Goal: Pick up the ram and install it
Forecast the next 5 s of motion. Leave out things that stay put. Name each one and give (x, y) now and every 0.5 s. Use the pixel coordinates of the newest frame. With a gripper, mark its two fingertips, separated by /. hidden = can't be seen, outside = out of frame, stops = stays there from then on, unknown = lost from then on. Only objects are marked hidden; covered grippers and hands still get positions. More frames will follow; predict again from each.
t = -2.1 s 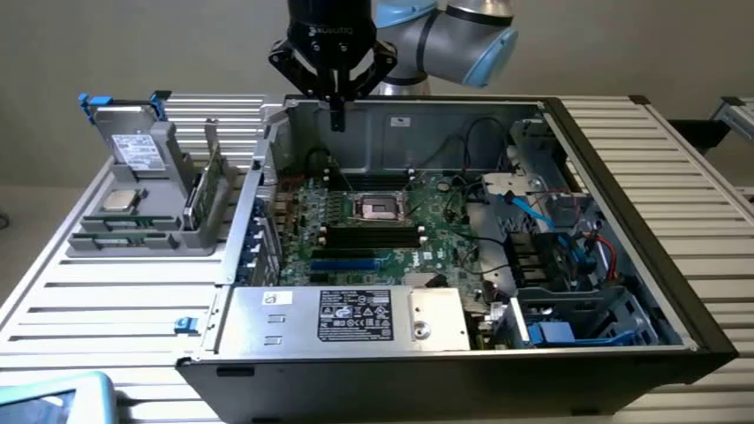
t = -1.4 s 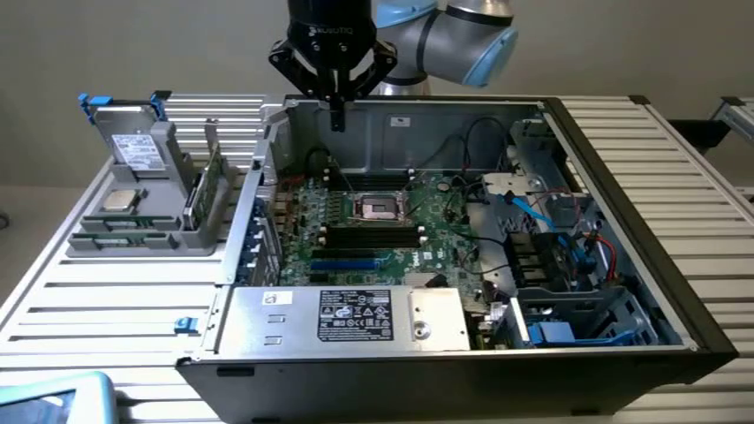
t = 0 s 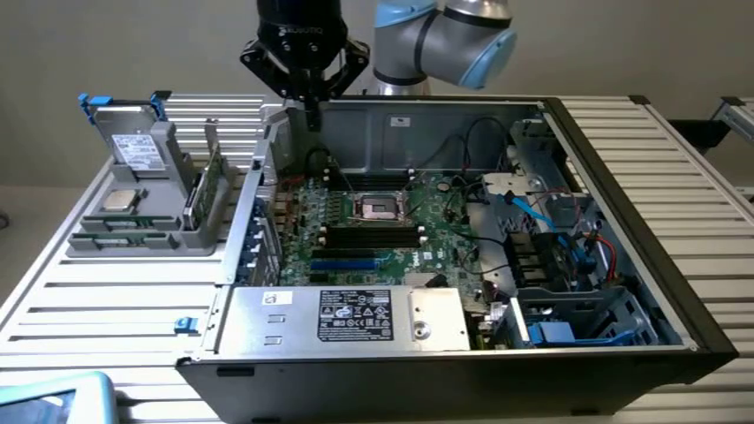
gripper: (315, 125)/(314, 125) (295, 125)/(295, 125) (275, 125)/(275, 125) (256, 125)/(255, 125) (236, 126)/(235, 126) (216, 126)/(216, 126) (196, 126)/(196, 126) (176, 126)/(176, 126) (156, 126)/(156, 126) (137, 127)/(136, 127) (117, 127)/(117, 127)

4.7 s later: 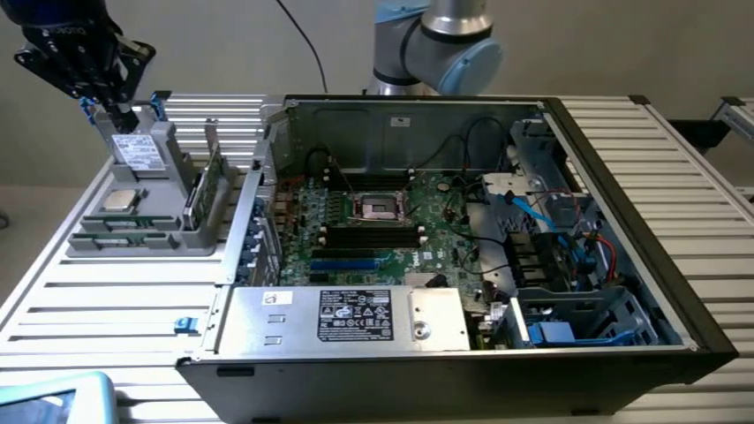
gripper: (129, 127)/(128, 127) (110, 127)/(109, 127) (95, 126)/(94, 126) (80, 124)/(79, 124) (73, 121)/(72, 121) stops

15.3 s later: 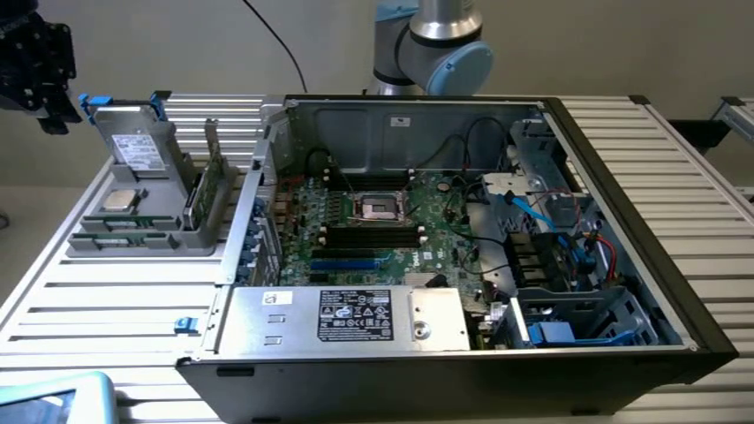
gripper: (70, 122)/(59, 131) (74, 120)/(57, 136) (78, 127)/(62, 142) (82, 133)/(66, 149) (88, 139)/(72, 155) (92, 145)/(77, 161) (94, 153)/(79, 170) (95, 159)/(80, 176) (99, 164)/(85, 180) (103, 169)/(89, 185) (107, 174)/(93, 190)

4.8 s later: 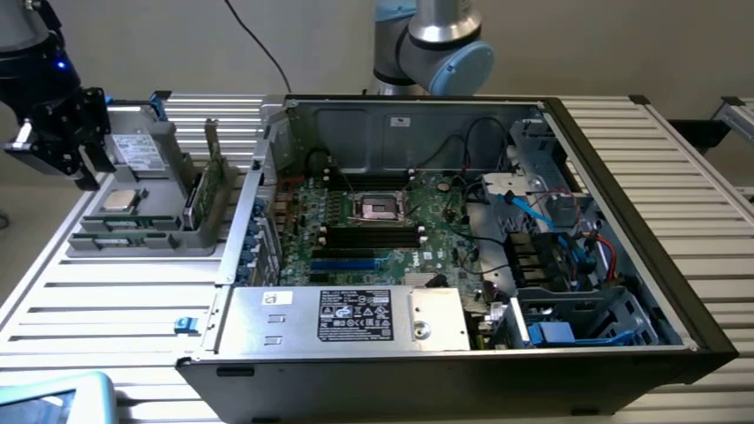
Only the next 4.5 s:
gripper: (105, 172)/(91, 188) (109, 177)/(96, 193) (114, 182)/(101, 198) (117, 187)/(104, 204) (119, 195)/(107, 212) (125, 200)/(113, 217) (128, 205)/(116, 221) (130, 209)/(119, 226) (133, 214)/(121, 230) (135, 219)/(123, 236)

